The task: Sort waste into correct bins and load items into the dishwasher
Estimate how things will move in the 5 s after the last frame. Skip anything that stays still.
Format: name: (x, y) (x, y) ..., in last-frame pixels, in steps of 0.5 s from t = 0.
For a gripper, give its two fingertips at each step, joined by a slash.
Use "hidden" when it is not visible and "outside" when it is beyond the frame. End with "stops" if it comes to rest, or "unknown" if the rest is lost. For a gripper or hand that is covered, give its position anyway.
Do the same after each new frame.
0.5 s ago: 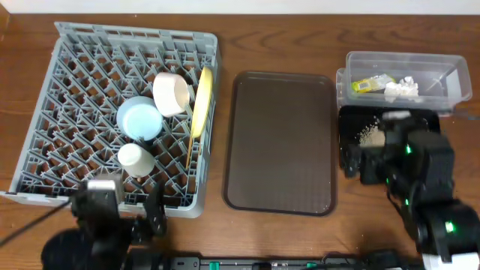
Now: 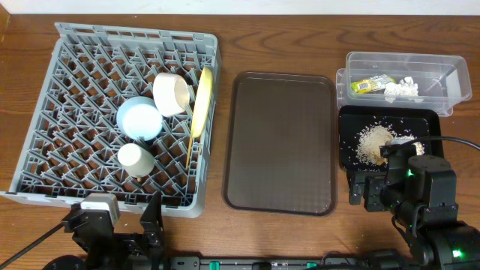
left gripper: (90, 195)/(157, 192) (90, 195)/(157, 192) (90, 195)/(157, 192) (90, 195)/(157, 192) (90, 195)/(157, 192) (91, 195)/(158, 192) (103, 185)/(163, 183) (131, 154)/(174, 155) (133, 153)/(175, 153) stops
right gripper: (353, 197)/(355, 174) (352, 181)/(369, 164) (350, 166)/(382, 154) (349, 150)/(395, 145) (345, 153)/(390, 148) stops

